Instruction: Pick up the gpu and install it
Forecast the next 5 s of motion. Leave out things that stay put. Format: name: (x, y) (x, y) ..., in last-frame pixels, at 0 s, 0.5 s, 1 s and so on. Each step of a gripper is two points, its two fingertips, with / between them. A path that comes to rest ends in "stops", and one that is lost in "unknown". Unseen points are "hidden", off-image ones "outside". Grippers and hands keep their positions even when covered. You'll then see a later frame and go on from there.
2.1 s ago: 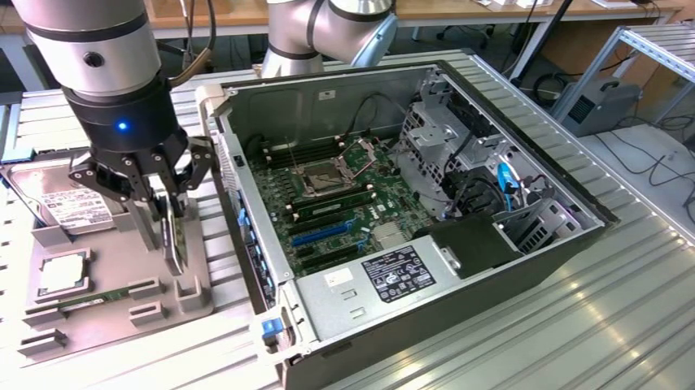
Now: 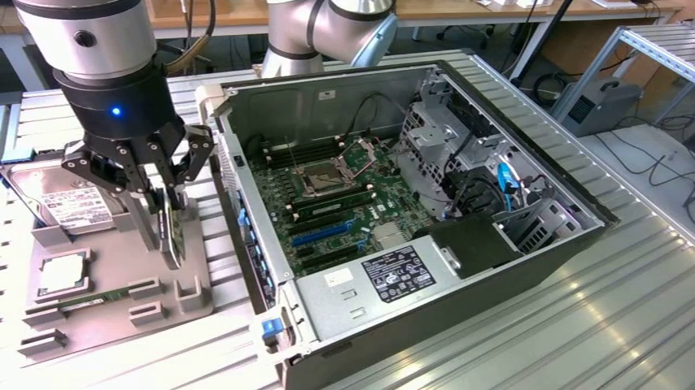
gripper: (174, 204)/(158, 207) (173, 202)/(157, 205) (173, 200)/(157, 203) (173, 199)/(156, 202) (172, 198)/(156, 201) (172, 197)/(156, 200) (172, 196)/(155, 199) (171, 195)/(155, 198) stops

